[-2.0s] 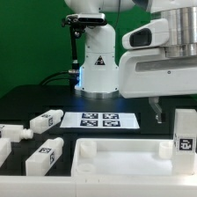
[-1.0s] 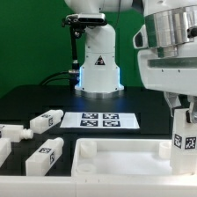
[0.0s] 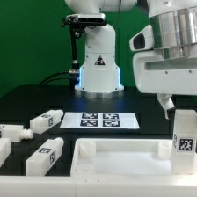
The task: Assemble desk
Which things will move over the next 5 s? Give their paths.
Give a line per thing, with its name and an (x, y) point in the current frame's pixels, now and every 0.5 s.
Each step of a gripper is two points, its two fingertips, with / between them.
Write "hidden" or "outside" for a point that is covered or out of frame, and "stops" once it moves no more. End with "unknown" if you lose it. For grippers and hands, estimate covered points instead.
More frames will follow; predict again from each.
gripper: (176, 120)/outside (165, 123)/outside (165, 126)/outside (172, 123)/outside (178, 125)/outside (181, 124)/outside (189, 124)/outside (190, 124)/outside (176, 123)/outside (170, 125)/outside (170, 127)/outside

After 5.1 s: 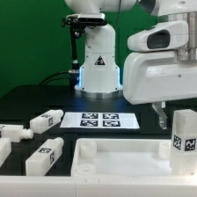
white desk tabletop: (136, 162) (136, 162) (122, 156) (119, 156) stops
white desk leg: (184, 144) (185, 143) (168, 143) (162, 142) stops
gripper: (170, 127)/outside (178, 125)/(195, 125) (163, 123)/(181, 126) (155, 123)/(172, 126) (145, 113)/(182, 118) (138, 99)/(180, 103) (92, 112)/(129, 114) (92, 113)/(130, 115) (55, 124)/(90, 127) (19, 147)/(53, 150) (15, 155)/(50, 158)

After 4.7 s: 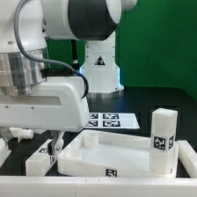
white desk leg: (44, 157) (44, 157) (43, 152) (41, 147) (63, 132) (91, 116) (123, 111) (129, 114) (135, 121) (135, 126) (135, 126)
gripper: (15, 149)/(49, 152) (14, 162)/(48, 166) (18, 165)/(49, 169) (25, 160)/(39, 161) (63, 124)/(76, 125) (75, 122)/(89, 124) (107, 117)/(120, 118) (125, 120)/(137, 121) (126, 123)/(138, 124) (118, 122)/(145, 125) (113, 119)/(141, 122)

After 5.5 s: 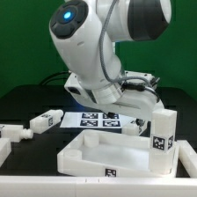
white desk leg: (135, 126) (135, 126) (135, 126) (136, 126) (135, 125) (126, 116) (121, 106) (107, 86) (96, 99) (86, 109) (77, 112)
gripper: (114, 117)/(139, 123) (115, 116)/(139, 122) (113, 121)/(136, 129) (121, 125)/(143, 134) (124, 127)/(138, 133) (116, 114)/(125, 117) (109, 102)/(120, 104) (98, 78)/(110, 76) (82, 84)/(95, 83) (78, 92)/(93, 92) (72, 94)/(87, 95)

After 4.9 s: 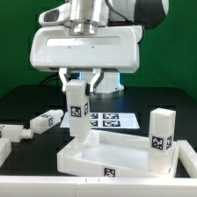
white desk tabletop: (119, 156) (119, 156) (118, 156) (118, 155) (117, 155) (117, 155) (117, 155) (118, 155) (118, 155) (115, 153) (112, 151)
white desk leg: (161, 142) (161, 142) (160, 142) (158, 142) (155, 142) (155, 142) (155, 142) (160, 138) (165, 131) (162, 128) (160, 124)
white desk leg: (79, 111) (70, 114) (70, 119) (71, 124) (70, 126) (71, 125) (71, 125) (73, 128) (77, 132) (81, 134) (85, 135)
gripper: (72, 94)/(87, 94) (62, 97)/(76, 98) (62, 101)/(77, 102) (64, 106)/(79, 108) (57, 107)/(84, 110) (56, 107)/(90, 108) (55, 111)/(87, 112) (65, 112)/(77, 113) (78, 120)/(84, 124) (80, 117)/(88, 125) (74, 118)/(101, 123)

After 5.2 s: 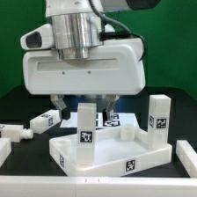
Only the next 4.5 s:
white desk tabletop: (110, 151) (107, 152) (108, 153) (117, 154) (117, 154) (116, 154) (117, 154) (126, 158) (136, 162) (135, 161)
white desk leg: (159, 123) (156, 124) (158, 125) (167, 126) (166, 127) (166, 127) (166, 128) (176, 135) (184, 143) (184, 142)
white desk leg: (87, 136) (79, 135) (73, 135) (80, 137) (82, 138) (83, 139) (82, 138) (83, 139) (85, 140) (87, 140)
gripper: (68, 119)/(104, 120) (77, 119)/(92, 120) (66, 115)/(72, 119) (81, 117)/(79, 122) (77, 120)/(101, 126) (62, 121)/(100, 122) (73, 122)/(90, 123) (77, 120)/(82, 124) (82, 121)/(82, 125) (87, 118)/(83, 127)

